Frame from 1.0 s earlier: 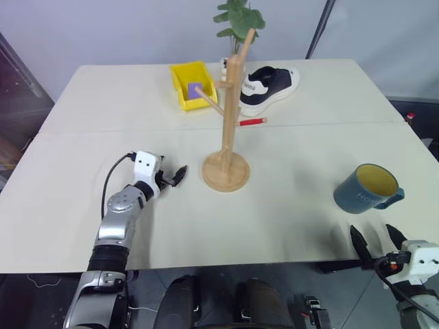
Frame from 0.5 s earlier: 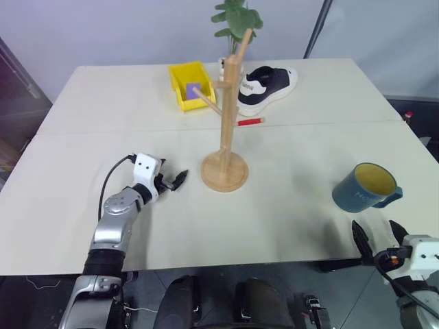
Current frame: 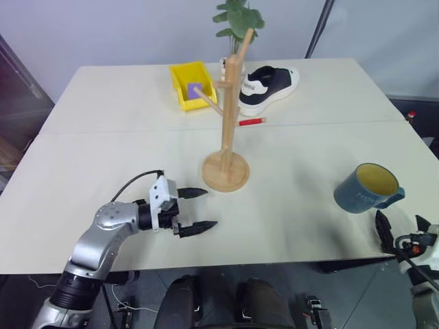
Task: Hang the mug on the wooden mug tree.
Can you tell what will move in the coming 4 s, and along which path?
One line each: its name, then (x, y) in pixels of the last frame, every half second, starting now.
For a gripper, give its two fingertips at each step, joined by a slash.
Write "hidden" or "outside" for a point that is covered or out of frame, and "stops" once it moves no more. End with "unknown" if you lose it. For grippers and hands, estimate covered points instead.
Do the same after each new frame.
blue mug with yellow interior: (368, 188) (368, 188) (368, 190) (370, 196) (302, 173) (261, 151) (256, 150) (250, 149) (246, 148)
left gripper: (208, 192)/(217, 222) (223, 196)/(231, 231) (225, 194)/(233, 230) (225, 193)/(233, 228) (209, 187)/(219, 218) (190, 158)/(204, 188) (182, 154)/(199, 180) (175, 150)/(193, 172) (156, 152)/(178, 167)
right gripper: (378, 210)/(416, 215) (384, 209)/(421, 216) (382, 205)/(410, 208) (381, 206)/(388, 204) (320, 159)/(324, 154) (274, 128)/(276, 123) (281, 123)/(290, 110) (289, 117)/(304, 97) (299, 136)/(318, 122)

